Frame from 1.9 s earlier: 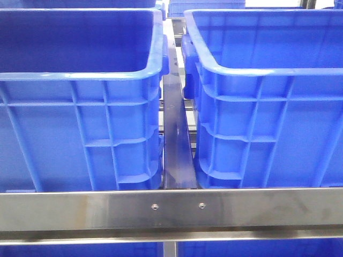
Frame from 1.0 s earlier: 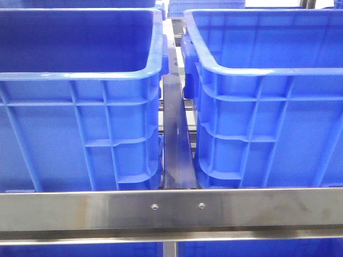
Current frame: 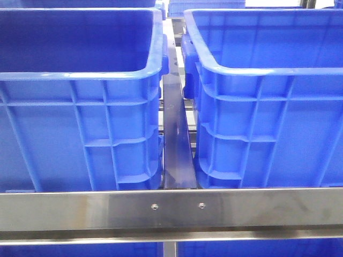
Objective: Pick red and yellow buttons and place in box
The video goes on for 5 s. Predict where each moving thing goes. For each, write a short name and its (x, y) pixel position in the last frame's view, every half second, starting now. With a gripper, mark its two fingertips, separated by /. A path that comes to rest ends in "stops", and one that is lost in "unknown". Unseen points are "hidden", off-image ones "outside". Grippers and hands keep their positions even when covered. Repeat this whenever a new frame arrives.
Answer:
red push button: hidden hidden hidden hidden hidden (12, 71) (31, 14) hidden hidden hidden hidden
left gripper: outside outside outside outside (0, 96)/(13, 96) (0, 78)/(14, 76) outside outside outside outside outside

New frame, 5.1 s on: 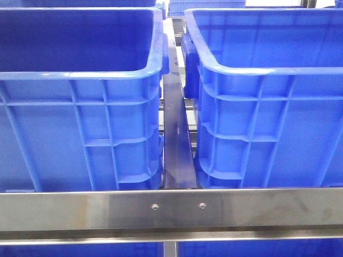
red push button: hidden hidden hidden hidden hidden hidden hidden hidden (279, 28) (276, 64) (269, 70)
right gripper: outside outside outside outside outside outside outside outside outside (258, 48)/(274, 51) (251, 58)/(267, 60)

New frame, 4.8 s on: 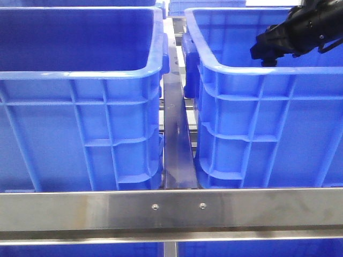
left gripper: outside outside outside outside outside outside outside (24, 17)/(67, 7) (0, 49)/(38, 45) (13, 87)/(53, 85) (24, 108)/(60, 106)
right gripper: (252, 55)/(268, 57) (250, 62)/(266, 65) (244, 64)/(268, 70) (254, 32)/(279, 34) outside outside outside outside outside outside outside

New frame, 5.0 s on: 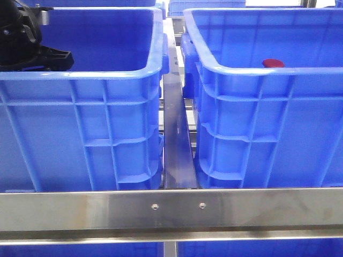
yellow push button: hidden hidden hidden (96, 2) (117, 2) (151, 2) (171, 3) (171, 3) (171, 3) (174, 3) (181, 4)
left gripper: (24, 108)/(60, 106) (35, 106)/(50, 105) (56, 63)/(70, 66) (77, 19)/(89, 26) (106, 3)/(116, 9) (140, 5)/(149, 5) (160, 6)/(169, 3) (160, 6)/(169, 3) (160, 6)/(169, 3) (159, 7)/(169, 3) (157, 10)/(166, 1)

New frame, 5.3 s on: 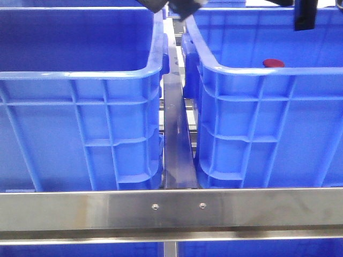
yellow push button: (185, 4) (260, 4) (326, 24) (310, 53) (305, 65) hidden (309, 76) stops
right gripper: outside outside (316, 3)/(338, 5) (299, 41)/(318, 43) (293, 58)/(312, 60) (291, 64)/(315, 68) (290, 60)/(322, 63) (299, 36)/(324, 37) (325, 13)/(342, 13) outside outside

